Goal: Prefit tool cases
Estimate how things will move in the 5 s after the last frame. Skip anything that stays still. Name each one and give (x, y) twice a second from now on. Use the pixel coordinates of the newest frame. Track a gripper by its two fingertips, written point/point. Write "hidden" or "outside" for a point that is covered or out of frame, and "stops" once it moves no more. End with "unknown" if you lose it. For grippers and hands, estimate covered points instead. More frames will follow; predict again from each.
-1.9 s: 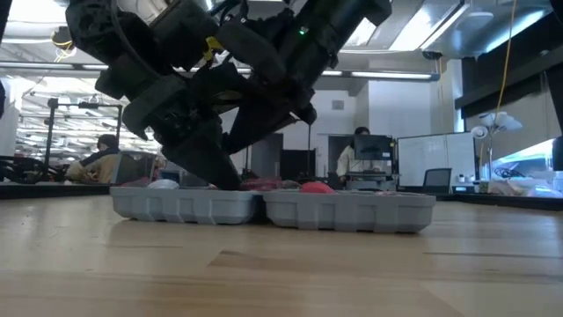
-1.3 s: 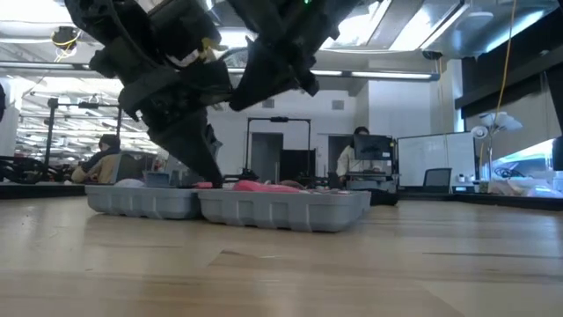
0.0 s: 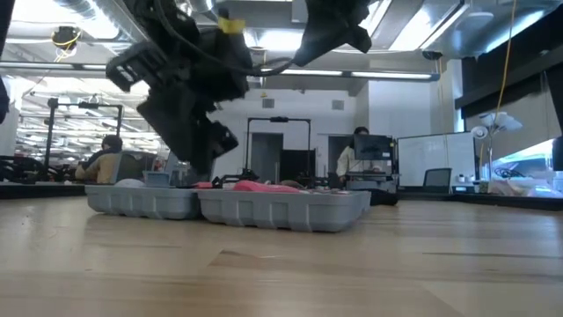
gray plastic tool case: (230, 206) (230, 206) (229, 207) (226, 208) (224, 207) (224, 207) (234, 208) (239, 208) (255, 208) (299, 207) (321, 207)
hex key set in pink holder: (206, 187) (206, 187) (205, 186) (194, 183) (199, 186) (199, 186) (206, 186) (209, 187) (226, 188) (264, 189) (284, 190)
robot's left gripper: (201, 169)/(185, 157) (214, 183)/(198, 173) (205, 206)/(189, 199) (198, 197)/(198, 197) (203, 159)/(203, 159) (151, 153)/(151, 153) (154, 175)/(154, 175) (136, 207)/(136, 207) (142, 203)/(142, 203) (153, 208)/(153, 208) (182, 195)/(182, 195)
robot's right gripper: (298, 66)/(298, 66) (298, 66)/(298, 66) (298, 66)/(298, 66) (296, 65)/(296, 65) (299, 57)/(299, 57) (318, 88)/(318, 88) (338, 141)/(338, 141) (413, 170)/(413, 170) (366, 193)/(366, 193) (340, 180)/(340, 180) (347, 161)/(347, 161)

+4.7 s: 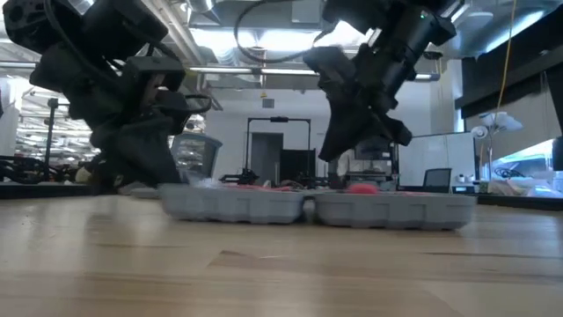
gray plastic tool case: (317, 207) (323, 208) (330, 208) (337, 209) (343, 209) (344, 209) (344, 209) (344, 209) (350, 208) (353, 208) (379, 209)
hex key set in pink holder: (280, 189) (287, 190) (293, 190) (300, 190) (305, 190) (305, 190) (305, 190) (305, 190) (312, 190) (317, 190) (337, 191)
robot's left gripper: (175, 195)/(175, 195) (184, 194)/(184, 194) (186, 194)/(186, 194) (186, 194)/(186, 194) (181, 194)/(181, 194) (187, 193)/(187, 193) (124, 218)/(124, 218) (128, 241)/(128, 241) (204, 239)/(204, 239) (202, 248)/(202, 248) (203, 248)/(203, 248)
robot's right gripper: (326, 161)/(326, 161) (362, 165)/(362, 165) (379, 205)/(379, 205) (388, 185)/(388, 185) (369, 200)/(369, 200) (325, 137)/(325, 137) (310, 146)/(311, 169) (304, 149)/(299, 169) (306, 160)/(301, 178) (309, 182)/(304, 195) (320, 185)/(314, 205)

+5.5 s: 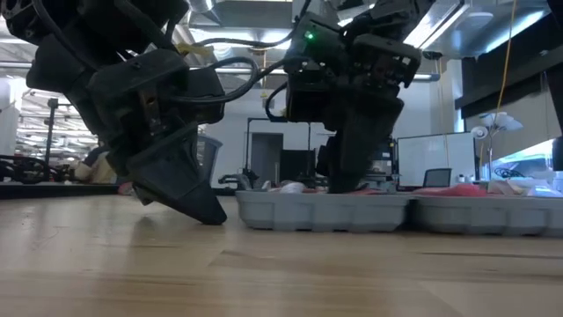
gray plastic tool case: (412, 211) (426, 213) (445, 213) (453, 213) (469, 214) (463, 215) (412, 213) (407, 213) (407, 213) (414, 214) (419, 214)
hex key set in pink holder: (362, 192) (374, 192) (389, 192) (397, 192) (416, 193) (415, 192) (375, 190) (368, 190) (368, 190) (376, 190) (381, 190)
robot's left gripper: (211, 246)/(211, 246) (217, 223)/(217, 223) (294, 221)/(294, 221) (297, 260)/(297, 260) (281, 264)/(281, 264) (279, 257)/(279, 257) (237, 225)/(237, 225) (244, 187)/(244, 187) (298, 226)/(298, 226) (297, 227)/(297, 227) (335, 209)/(335, 209)
robot's right gripper: (350, 177)/(338, 203) (359, 181)/(348, 203) (368, 187)/(355, 206) (383, 194)/(367, 211) (412, 190)/(392, 211) (421, 229)/(419, 230) (348, 164)/(348, 164) (352, 126)/(352, 126) (397, 165)/(391, 186) (391, 172)/(386, 203) (388, 172)/(385, 203)

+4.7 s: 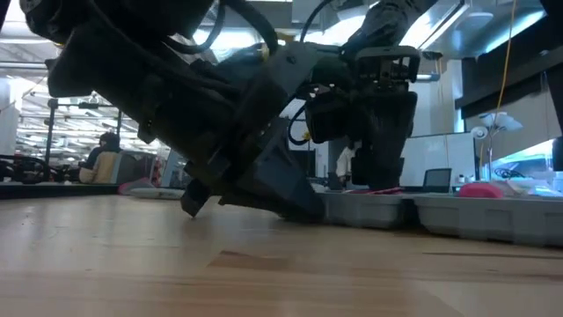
hex key set in pink holder: (381, 190) (382, 190) (381, 189) (377, 182) (375, 166) (358, 147) (354, 150) (352, 154) (355, 158) (356, 168) (355, 179)
robot's left gripper: (311, 226)/(311, 226) (356, 197)/(356, 197) (358, 223)/(358, 223) (341, 240)/(341, 240) (337, 241)/(337, 241) (265, 216)/(265, 216) (236, 121)/(236, 121) (247, 126)/(247, 126) (260, 124)/(260, 124) stops
robot's right gripper: (392, 173)/(388, 204) (387, 176)/(384, 208) (383, 173)/(379, 209) (380, 164)/(374, 205) (379, 177)/(377, 190) (352, 153)/(352, 155) (316, 146)/(316, 148) (326, 164)/(328, 168) (327, 171)/(330, 176) (335, 184)/(343, 193) (327, 173)/(337, 185)

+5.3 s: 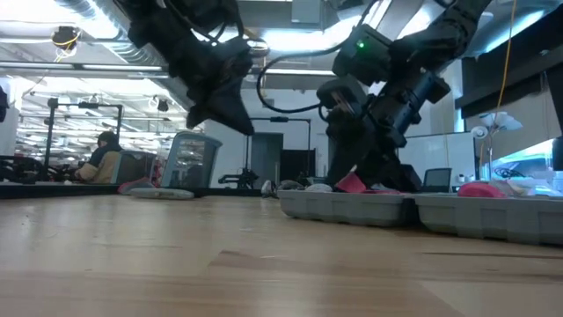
gray plastic tool case: (421, 212) (425, 212) (432, 212) (445, 213) (460, 210) (465, 207) (462, 209) (459, 210) (458, 210) (453, 211) (446, 211)
hex key set in pink holder: (355, 185) (362, 188) (375, 190) (382, 189) (382, 182) (379, 174) (374, 179) (368, 183) (358, 177) (355, 179) (351, 180)
robot's left gripper: (252, 131)/(252, 131) (246, 135)/(246, 135) (246, 135)/(246, 135) (246, 135)/(246, 135) (246, 135)/(246, 135) (240, 140)/(240, 140) (240, 139)/(240, 139) (236, 138)/(236, 138) (231, 139)/(231, 139) (228, 137)/(228, 137) (226, 135)/(226, 135)
robot's right gripper: (331, 188)/(343, 200) (333, 191)/(344, 202) (365, 192)/(374, 201) (372, 195)/(375, 197) (371, 180)/(373, 181) (366, 168)/(367, 170) (356, 148)/(356, 150) (363, 175)/(362, 177) (356, 170)/(355, 171) (356, 179)/(354, 180) (339, 164)/(338, 165)

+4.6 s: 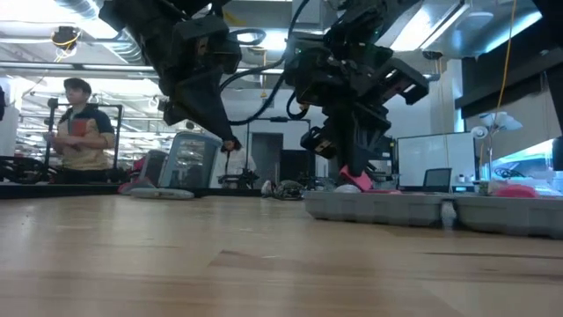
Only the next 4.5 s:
gray plastic tool case: (452, 211) (445, 211) (437, 210) stops
hex key set in pink holder: (354, 180) (351, 180) (348, 180) (347, 181) (348, 182) (350, 182) (357, 188) stops
robot's right gripper: (353, 178)/(351, 179) (340, 167)/(339, 167) (346, 175)/(345, 176) (350, 178)/(348, 179) (343, 179)/(341, 180) (347, 174)/(343, 177) (345, 174)/(334, 183) (347, 162)/(340, 169) (351, 187)/(345, 190) (352, 187)/(351, 188)

